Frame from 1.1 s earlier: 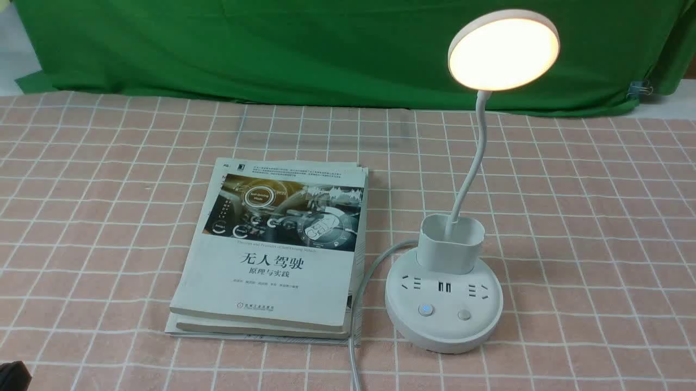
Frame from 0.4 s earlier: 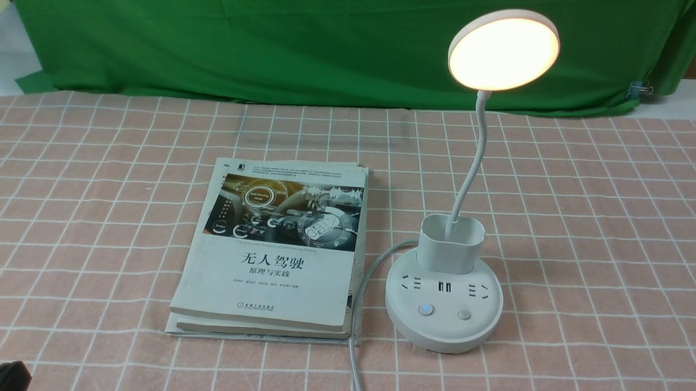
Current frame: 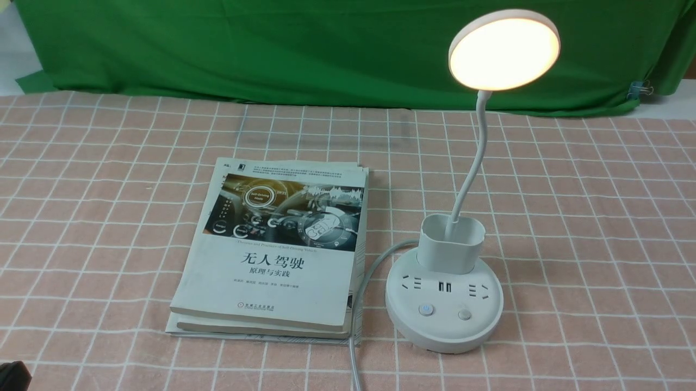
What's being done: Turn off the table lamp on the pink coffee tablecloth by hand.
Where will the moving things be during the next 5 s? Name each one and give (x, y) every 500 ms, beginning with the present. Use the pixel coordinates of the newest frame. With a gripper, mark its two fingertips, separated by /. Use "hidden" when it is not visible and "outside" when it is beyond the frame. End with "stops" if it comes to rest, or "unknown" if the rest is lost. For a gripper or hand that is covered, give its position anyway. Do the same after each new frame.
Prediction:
robot's right gripper: outside outside outside (493, 280)/(496, 279) (456, 270)/(459, 268) (448, 288)/(451, 286) (447, 282)/(450, 281) (450, 265)/(453, 264) (448, 286)/(451, 285) (519, 282)/(523, 280) (586, 241)/(593, 238)

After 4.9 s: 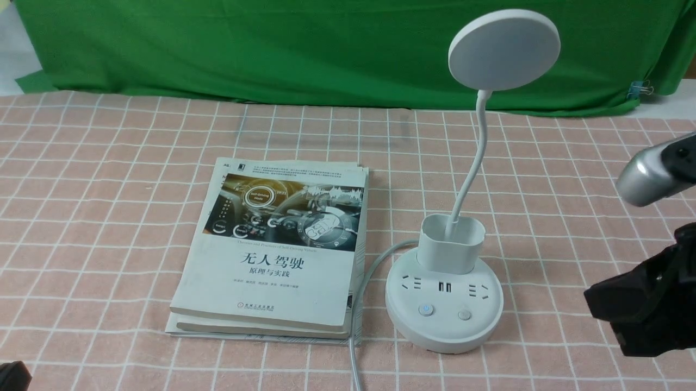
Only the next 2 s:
robot's right gripper: (581, 251)/(588, 248) (692, 229)/outside outside outside outside

